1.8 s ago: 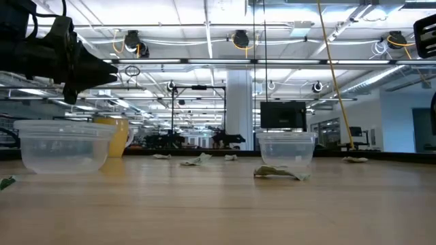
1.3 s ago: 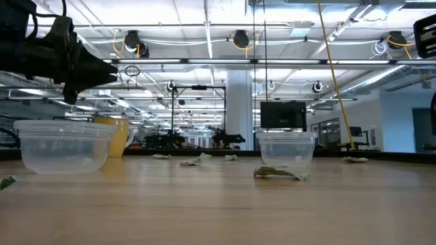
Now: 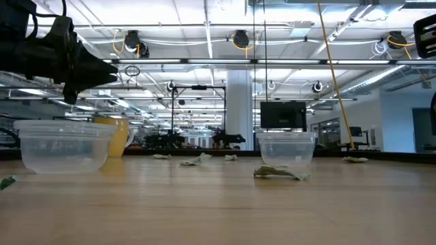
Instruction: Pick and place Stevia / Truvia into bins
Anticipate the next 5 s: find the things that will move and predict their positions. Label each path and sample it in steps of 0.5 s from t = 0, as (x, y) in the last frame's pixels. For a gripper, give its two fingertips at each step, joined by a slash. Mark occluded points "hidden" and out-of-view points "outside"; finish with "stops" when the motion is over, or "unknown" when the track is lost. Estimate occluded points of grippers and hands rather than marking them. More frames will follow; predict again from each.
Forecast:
robot's left gripper: (118, 78)/(118, 70) (118, 78)/(118, 70) (117, 77)/(118, 70) (117, 74)/(118, 67) (118, 42)/(117, 33) (111, 10)/outside outside outside outside outside outside
robot's right gripper: outside outside outside outside outside outside outside (378, 6)/(372, 13) (375, 11)/(370, 16) (374, 5)/(370, 9) (374, 5)/(370, 9)

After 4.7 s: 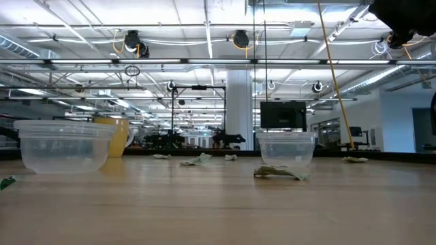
green Stevia packet: hidden hidden (38, 102) (80, 119) (78, 142) (67, 162) stops
pale green sweetener packet: hidden hidden hidden hidden hidden hidden hidden hidden hidden (431, 32) (422, 29)
robot's left gripper: outside outside (46, 103)/(45, 102) (90, 118)/(89, 118) (88, 139)/(86, 139) (87, 135)/(84, 134) (138, 62)/(137, 59) (153, 48)/(152, 46) (163, 46)/(163, 44) (168, 40)/(168, 38) (168, 40)/(168, 38)
robot's right gripper: (374, 5)/(370, 10) (374, 5)/(370, 9) (374, 4)/(370, 9) (374, 4)/(370, 9) (374, 4)/(370, 10) (366, 21)/(364, 25) outside outside outside outside outside

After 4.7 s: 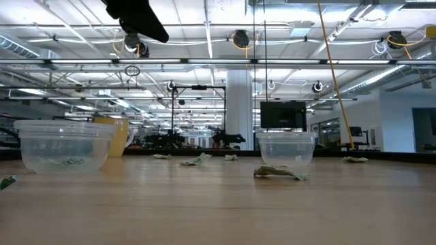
pale green sweetener packet: (431, 32) (416, 27) (400, 22) (347, 64) (287, 123) (284, 149) (285, 159) stops
robot's left gripper: (168, 40)/(168, 38) (168, 40)/(168, 39) (168, 41)/(168, 39) (169, 42)/(169, 40) (169, 53)/(171, 53) (170, 56)/(172, 55) (166, 60)/(169, 59) (159, 87)/(161, 86) (168, 115)/(172, 113) (170, 147)/(177, 150) (166, 157)/(170, 158)
robot's right gripper: outside outside outside (313, 66)/(313, 66) (283, 115)/(283, 115) (286, 148)/(286, 148) (273, 140)/(272, 140) (268, 87)/(267, 89) (269, 77)/(267, 79) (260, 63)/(258, 64) (260, 63)/(257, 64)

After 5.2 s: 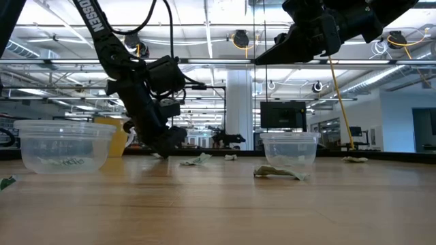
clear plastic container: (65, 146) (65, 146) (65, 146) (63, 145) (57, 144) (56, 146) (49, 146) stops
green Stevia packet: (65, 162) (65, 162) (65, 162) (65, 161) (62, 157) (55, 160) (46, 162) stops
pale green sweetener packet: (160, 156) (162, 102) (116, 70) (59, 124) (51, 151) (53, 155) (51, 159) stops
robot's left gripper: (168, 157)/(168, 157) (170, 90)/(170, 90) (105, 38)/(105, 38) (49, 121)/(48, 121) (47, 146)/(47, 146) (53, 150)/(51, 149) (62, 145)/(61, 143) (79, 132)/(79, 129) (95, 104)/(96, 99) (160, 52)/(160, 47) (172, 46)/(172, 42)
robot's right gripper: (260, 63)/(257, 64) (260, 64)/(258, 65) (262, 66)/(259, 67) (261, 66)/(259, 67) (261, 66)/(259, 67) (261, 66)/(259, 67) (261, 66)/(259, 67) (262, 66)/(260, 68) (286, 93)/(284, 92) (349, 136)/(343, 134) (355, 149)/(350, 143)

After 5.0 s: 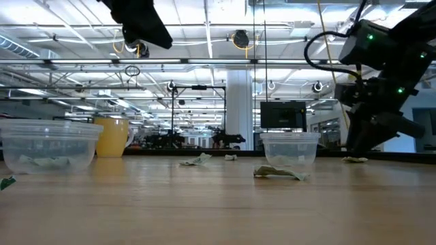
pale green sweetener packet: (355, 160) (355, 160) (355, 160) (355, 160) (352, 158) (305, 113) (291, 138) (287, 145) (287, 151) stops
robot's left gripper: (172, 46)/(172, 42) (176, 44)/(177, 41) (177, 43)/(177, 40) (177, 43)/(177, 41) (177, 43)/(177, 41) (177, 43)/(177, 41) (176, 44)/(177, 40) (177, 45)/(177, 42) (199, 83)/(201, 83) (221, 128)/(225, 131) (231, 146)/(238, 150)
robot's right gripper: (356, 149)/(350, 144) (352, 149)/(349, 144) (353, 151)/(350, 147) (354, 157)/(352, 154) (347, 154)/(347, 154) (297, 94)/(297, 94) (293, 134)/(293, 134) (289, 140)/(287, 138) (287, 90)/(284, 89) (299, 94)/(295, 95) (297, 94)/(293, 94)

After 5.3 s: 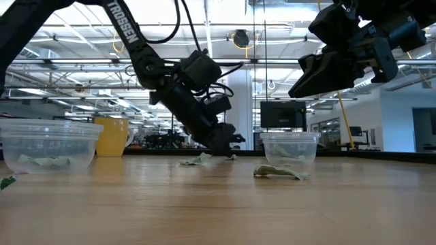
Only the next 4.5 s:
pale green sweetener packet: (231, 157) (231, 157) (231, 157) (231, 157) (230, 156) (177, 128) (125, 100) (72, 71) (46, 122) (65, 134)
robot's left gripper: (226, 151)/(233, 155) (227, 152)/(232, 156) (231, 149)/(236, 152) (230, 153)/(235, 156) (227, 155)/(230, 157) (222, 119)/(222, 119) (156, 36)/(156, 35) (69, 69)/(69, 69) (44, 118)/(43, 118) (63, 127)/(62, 127)

